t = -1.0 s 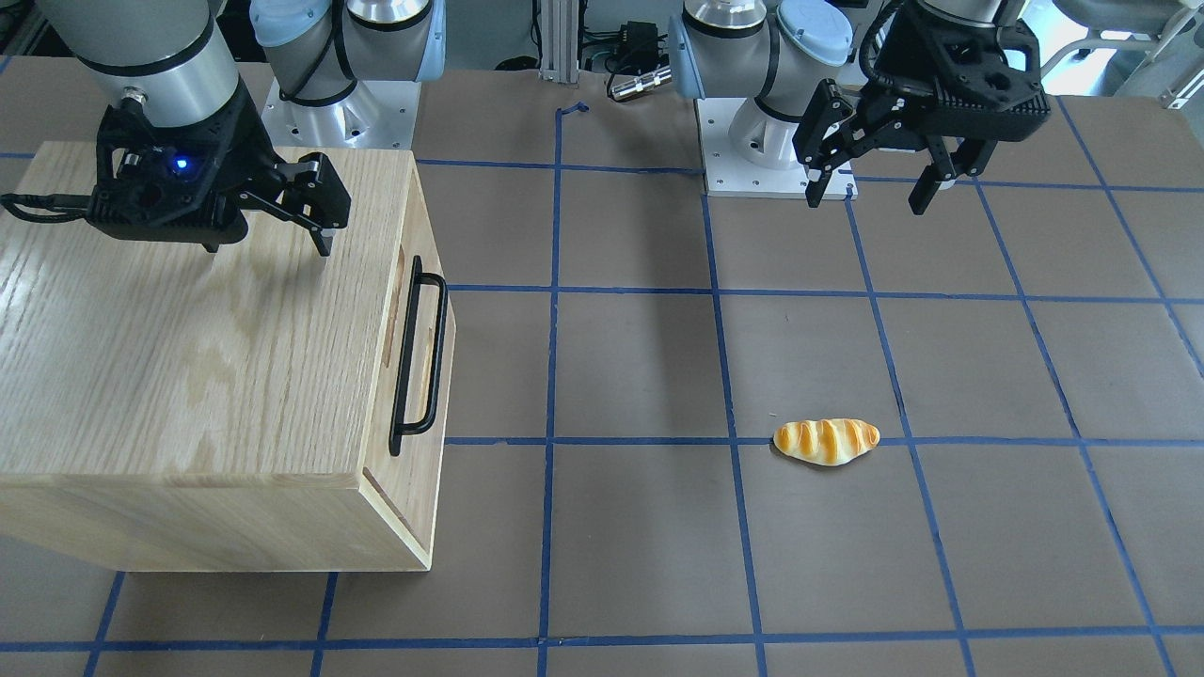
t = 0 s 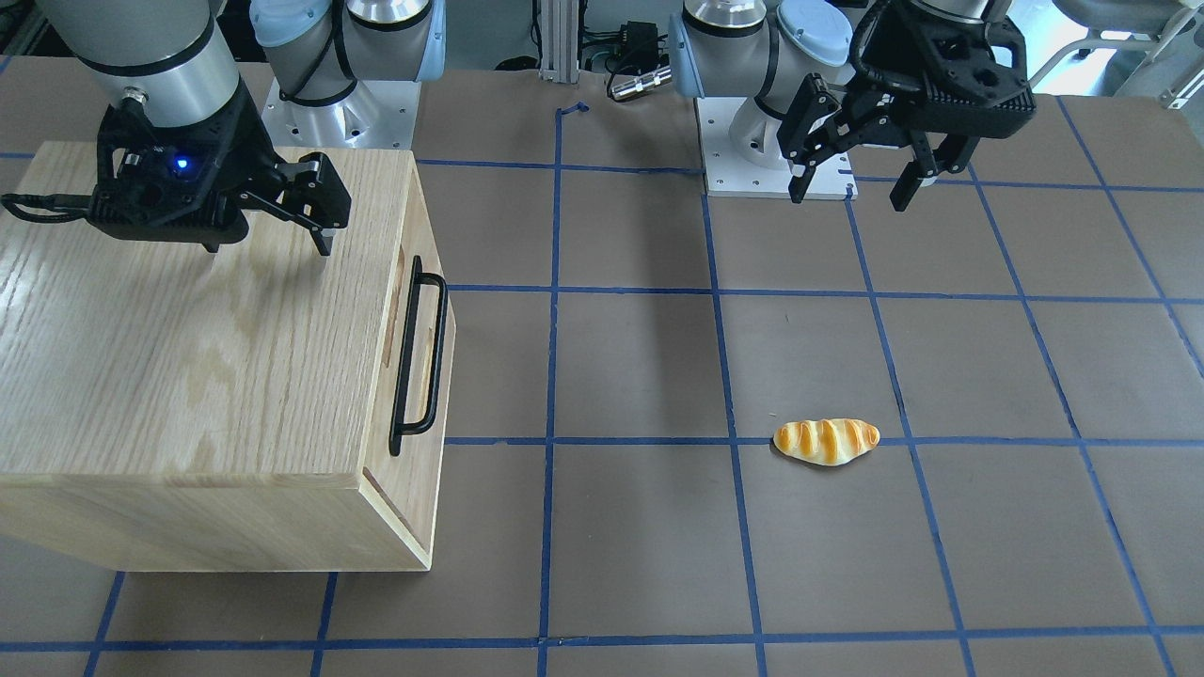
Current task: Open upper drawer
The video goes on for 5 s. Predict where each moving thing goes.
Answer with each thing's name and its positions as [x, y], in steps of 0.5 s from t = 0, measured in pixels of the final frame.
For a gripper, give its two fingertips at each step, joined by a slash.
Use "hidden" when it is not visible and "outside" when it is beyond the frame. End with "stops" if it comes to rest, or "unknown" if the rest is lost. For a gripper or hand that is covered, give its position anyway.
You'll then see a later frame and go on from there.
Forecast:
wooden upper drawer with black handle: [267, 352] [267, 352] [267, 352] [267, 352] [267, 352] [267, 352] [267, 352] [267, 352] [276, 352] [298, 352] [320, 352]
robot's left gripper: [887, 207]/[794, 200] [763, 249]/[676, 248] [637, 302]/[552, 300] [567, 337]/[481, 334] [522, 353]/[438, 351] [513, 358]/[431, 357] [509, 355]/[426, 353] [511, 358]/[428, 356] [513, 358]/[431, 355] [533, 357]/[452, 355] [564, 362]/[484, 364]

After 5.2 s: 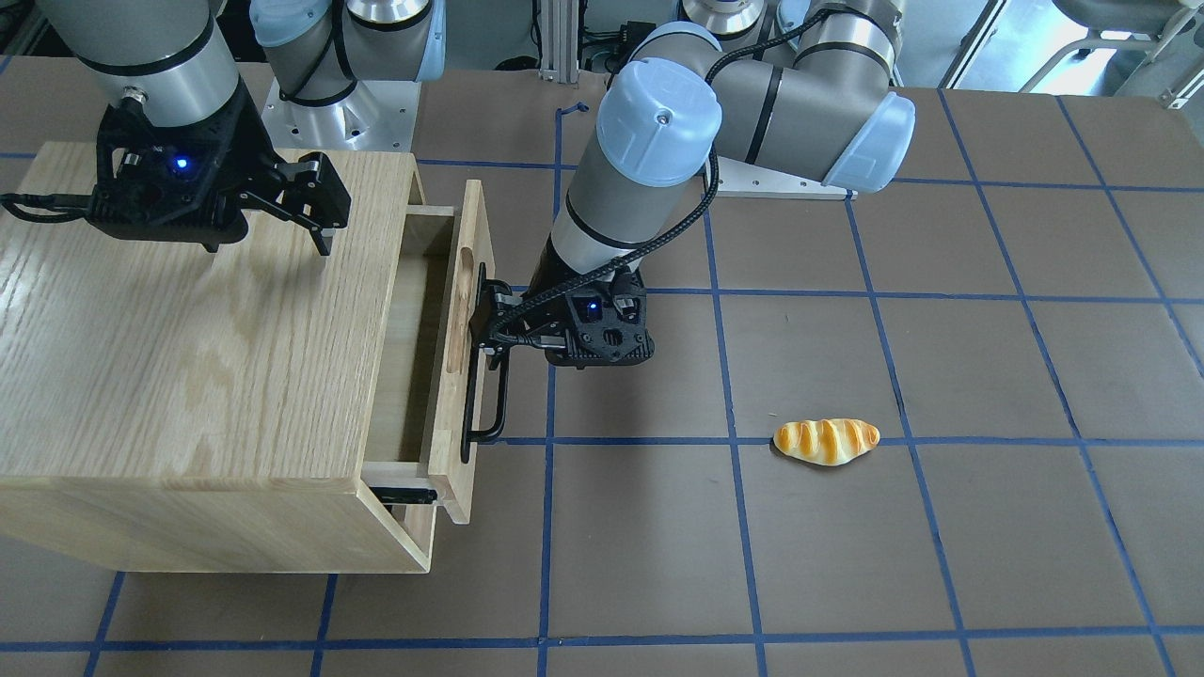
wooden upper drawer with black handle: [327, 352] [351, 352] [375, 352] [402, 352] [428, 352] [451, 352] [470, 352] [484, 352] stops
robot's left gripper: [574, 363]/[494, 364] [604, 364]/[525, 363] [628, 353]/[549, 351] [648, 352]/[569, 348] [671, 355]/[593, 348] [702, 349]/[625, 339] [718, 346]/[640, 334] [742, 337]/[664, 324] [797, 307]/[711, 295] [874, 250]/[778, 243] [899, 223]/[800, 218]

